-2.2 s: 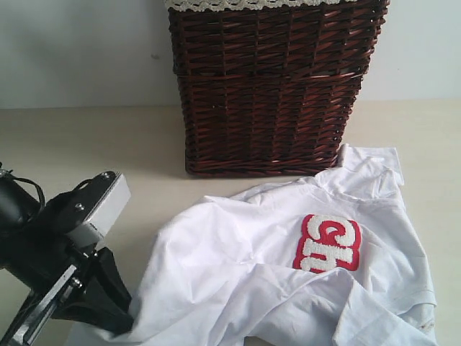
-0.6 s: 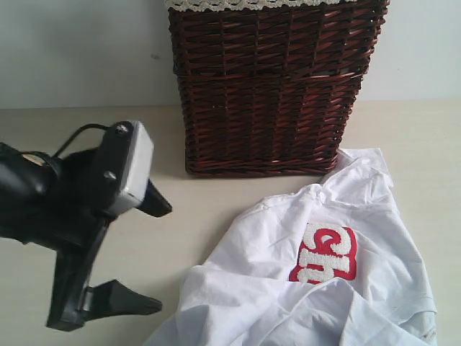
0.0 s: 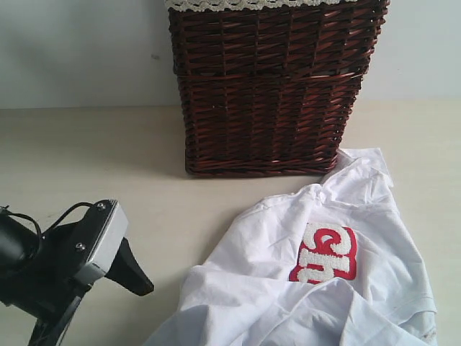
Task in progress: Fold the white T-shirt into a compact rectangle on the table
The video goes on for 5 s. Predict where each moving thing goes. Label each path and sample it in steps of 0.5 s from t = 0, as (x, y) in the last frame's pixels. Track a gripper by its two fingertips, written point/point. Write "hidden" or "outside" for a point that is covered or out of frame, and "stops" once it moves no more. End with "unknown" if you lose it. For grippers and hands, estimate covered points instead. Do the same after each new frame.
white T-shirt with red lettering: (317, 274) (317, 274) (317, 274) (317, 274) (295, 269) (273, 264) (253, 255) (247, 239) (246, 228) (249, 231) (249, 231)
robot's left gripper: (152, 296)/outside (156, 300)/outside (168, 306)/outside (159, 326)/outside (172, 339)/(171, 345) (148, 234)/(148, 240) (149, 202)/(150, 207) (118, 155)/(121, 159) (110, 114)/(113, 117) (95, 103)/(127, 135) (114, 233)/(114, 234)

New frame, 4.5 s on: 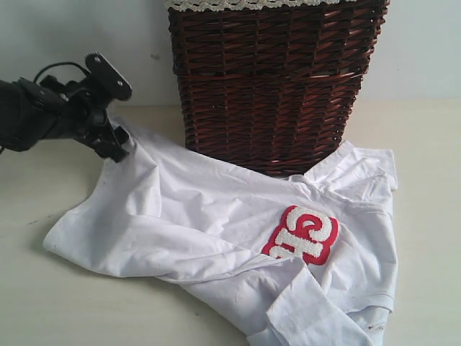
white T-shirt with red lettering: (249, 231) (249, 231) (249, 231) (249, 231) (249, 231) (249, 231) (249, 231) (273, 253) (282, 262) (282, 262) (285, 259)
robot's left gripper: (95, 103)/(127, 135) (114, 233)/(114, 234) (186, 225)/(186, 226) (293, 288)/(293, 289) (291, 333)/(291, 333) outside (303, 240)/(303, 241) (313, 305)/(313, 305) (411, 269)/(411, 270) (289, 161)/(289, 162) (185, 239)/(185, 239)

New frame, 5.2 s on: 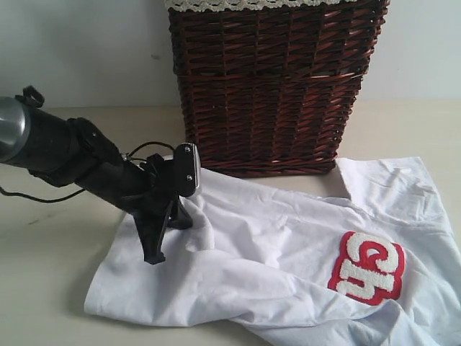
white T-shirt with red lettering: (287, 257) (297, 248) (297, 248) (297, 248) (297, 248) (297, 247) (299, 247) (299, 247) (299, 244) (266, 256) (249, 263)
robot's left gripper: (190, 230)/(190, 231) (199, 202)/(199, 202) (159, 170)/(159, 170) (193, 281)/(186, 305) (229, 305)/(222, 326) (237, 275)/(228, 311) (229, 242)/(224, 275) (228, 259)/(226, 279) (186, 198)/(186, 202) outside (148, 267)/(136, 317)

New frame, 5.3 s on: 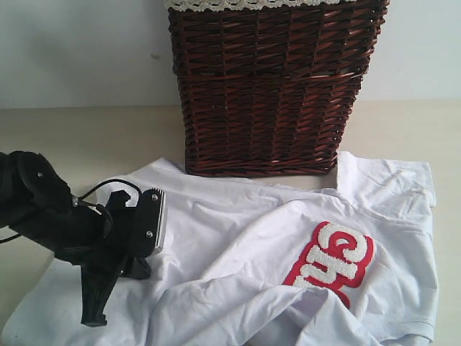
white T-shirt with red lettering: (249, 263) (252, 261) (256, 258) (259, 256) (259, 256) (245, 261) (237, 263) stops
robot's left gripper: (149, 276)/(149, 276) (169, 245)/(169, 246) (135, 165)/(135, 165) (49, 276)/(39, 303) (68, 284)/(65, 291) outside (42, 319)/(40, 323) (65, 269)/(54, 307) (36, 297)/outside outside outside

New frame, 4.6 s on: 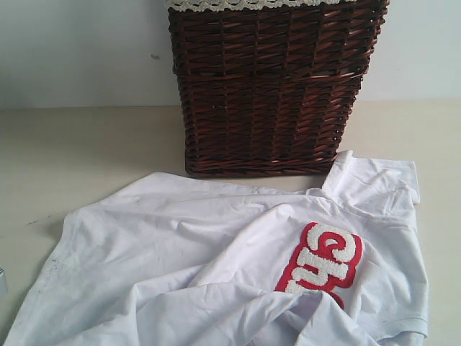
white T-shirt with red lettering: (236, 264) (236, 264) (236, 264) (236, 264) (228, 263) (220, 262) (220, 262) (220, 270) (233, 275) (238, 278) (237, 277)
robot's left gripper: outside outside (93, 171)/(96, 210) (135, 192)/(135, 211) (117, 187)/(117, 188) (117, 158)/(122, 185) (122, 185)/(123, 190) (105, 237)/(104, 237) (122, 259)/(95, 301) (111, 198)/(112, 235) (110, 250)/(110, 252)

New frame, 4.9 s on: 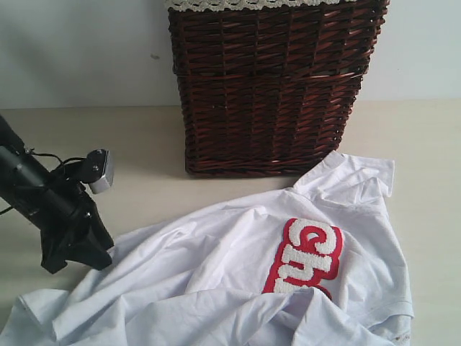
white T-shirt with red lettering: (238, 278) (234, 277) (238, 279) (244, 283) (243, 283) (244, 283) (245, 283) (251, 285) (260, 287) stops
robot's left gripper: (113, 249)/(110, 269) (101, 189)/(101, 189) (82, 286)/(82, 287) (98, 272)/(59, 344) (97, 166)/(77, 233) (103, 256)/(87, 289) (95, 268)/(82, 302) outside (57, 326)/outside (126, 247)/(91, 311) (91, 315)/outside

